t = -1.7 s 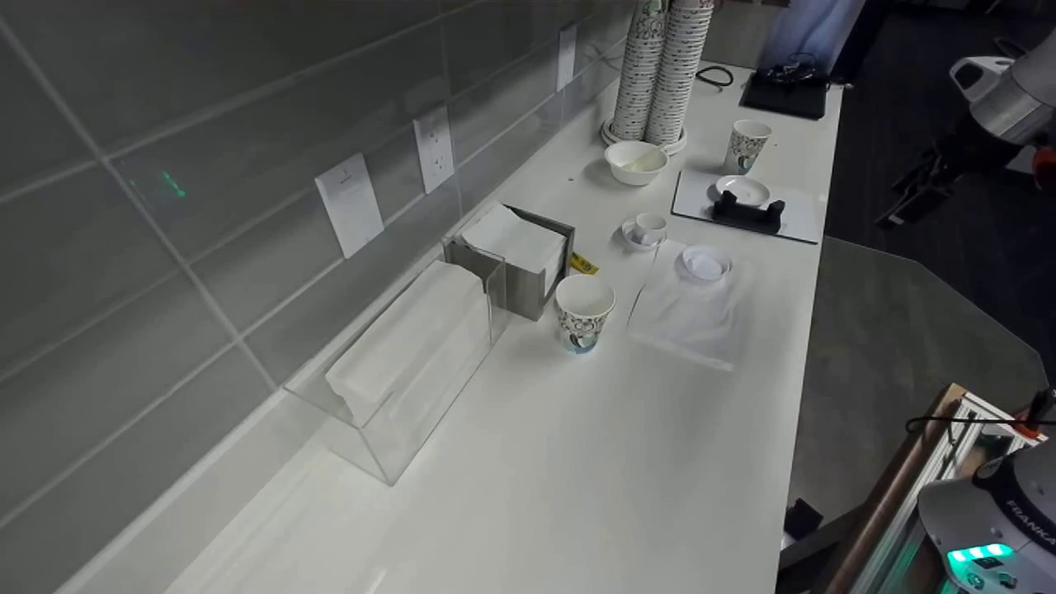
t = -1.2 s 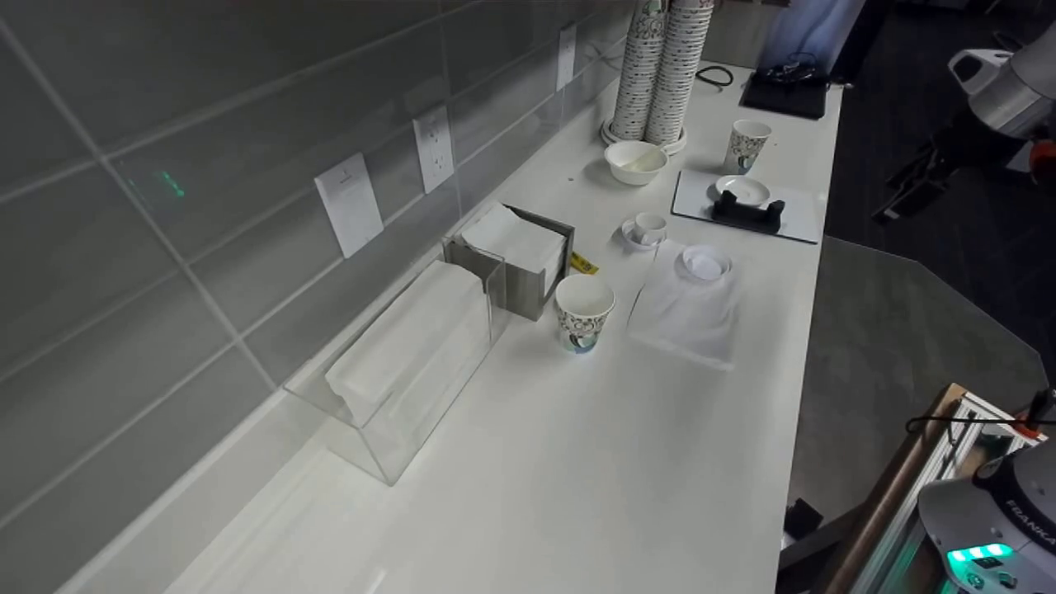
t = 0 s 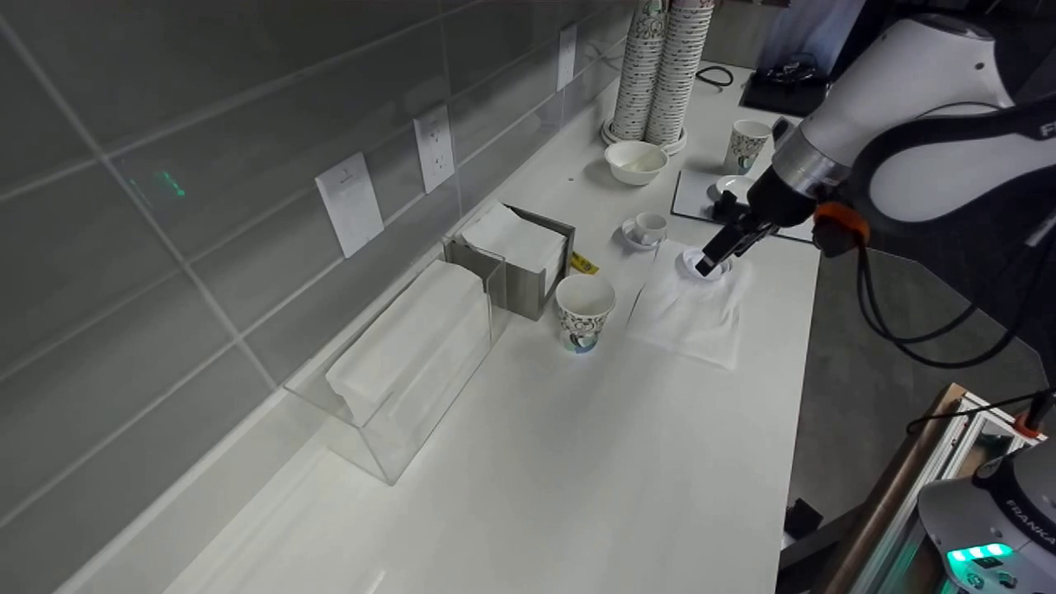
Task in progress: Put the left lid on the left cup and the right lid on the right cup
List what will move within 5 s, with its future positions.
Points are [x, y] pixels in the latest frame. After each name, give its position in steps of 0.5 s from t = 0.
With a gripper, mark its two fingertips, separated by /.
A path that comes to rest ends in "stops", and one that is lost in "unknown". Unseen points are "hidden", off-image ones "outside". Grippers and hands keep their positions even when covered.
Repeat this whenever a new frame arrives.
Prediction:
white plastic lid: hidden hidden hidden hidden hidden [604, 293] [623, 240] [620, 229] [608, 264] [601, 275] [595, 285]
gripper: [734, 252]/[703, 270] [679, 258]/[644, 273] [647, 264]/[613, 278] [626, 285]/[602, 295] [617, 293]/[611, 295] [625, 282]/[625, 282] [646, 223]/[645, 223] [633, 220]/[633, 220] [620, 254]/[619, 254] [610, 272]/[610, 273] [610, 275]/[610, 275]

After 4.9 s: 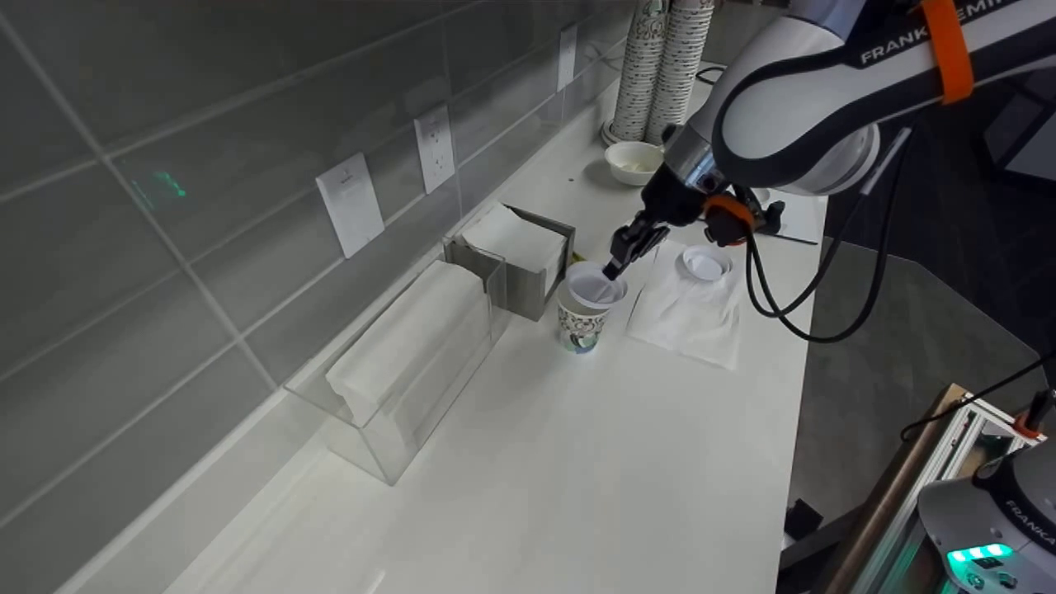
gripper: [610, 275]/[610, 275] [609, 274]/[609, 274] [608, 276]/[608, 276] [605, 281]/[604, 281] [604, 278]/[603, 278] [612, 270]/[595, 275] [674, 221]/[649, 233] [747, 221]/[728, 237] [765, 230]/[746, 247] [759, 247]/[736, 262] [740, 255]/[723, 261]

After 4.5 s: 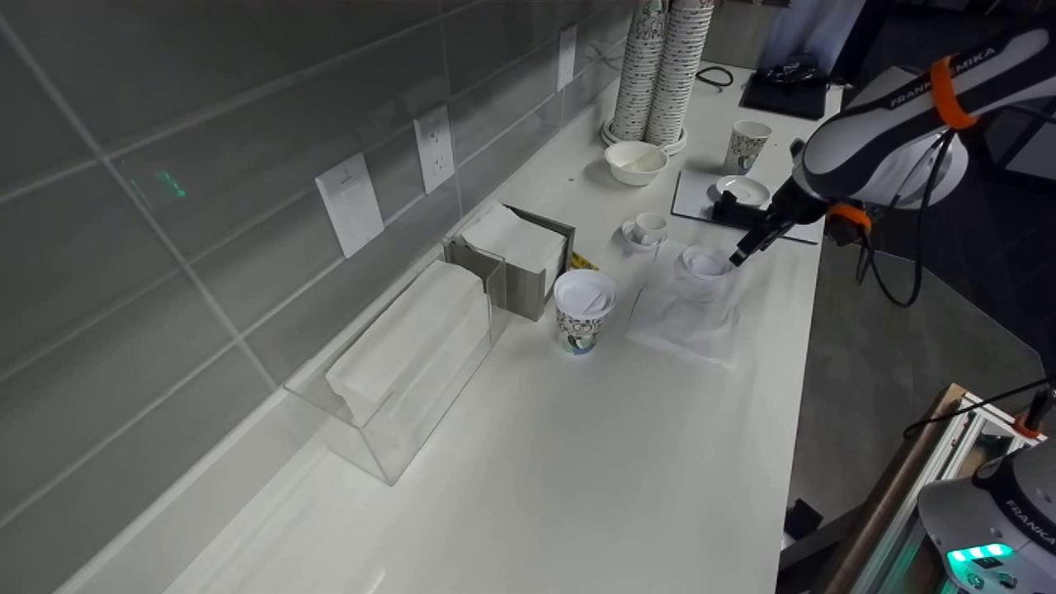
white plastic lid: [703, 264] [703, 264] [705, 260] [733, 225] [793, 154] [801, 141] [787, 142] [768, 131] [774, 110] [758, 109] [748, 115]
gripper: [758, 247]/[735, 262] [738, 255]/[722, 261] [722, 256]/[719, 257] [745, 220]/[745, 220] [821, 140]/[820, 140] [822, 135]/[821, 135] [813, 136]/[812, 136] [789, 131]/[789, 131] [798, 112]/[798, 112] [778, 112]/[778, 111] [766, 121]/[765, 121]

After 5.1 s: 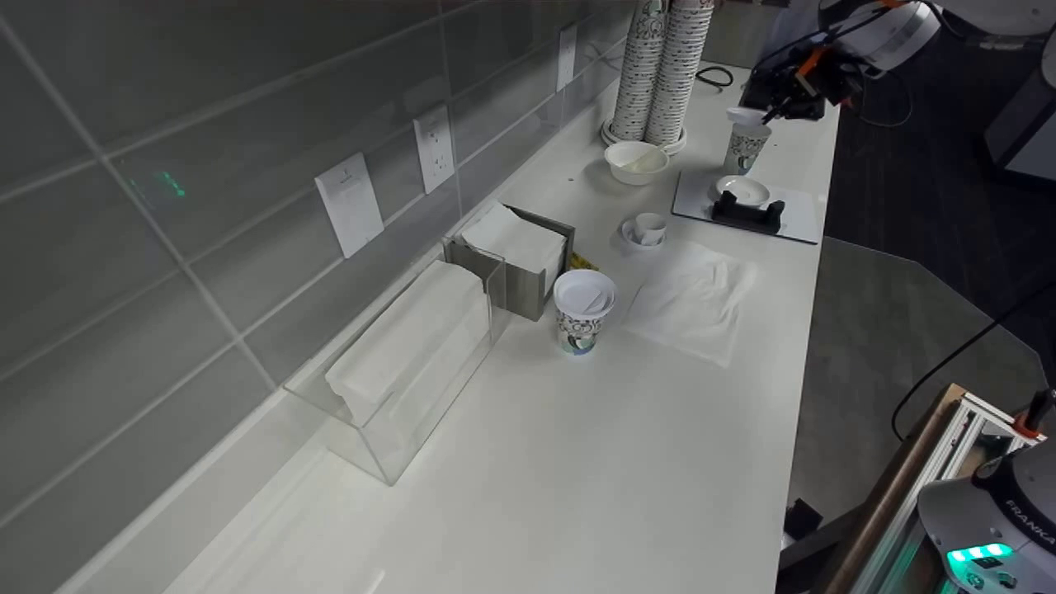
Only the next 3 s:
gripper: [765, 122]/[765, 122] [768, 124]/[767, 123] [773, 120]/[773, 119] [772, 123]/[772, 123] [778, 129]/[766, 118] [796, 116]/[767, 93] [855, 75]/[818, 56]

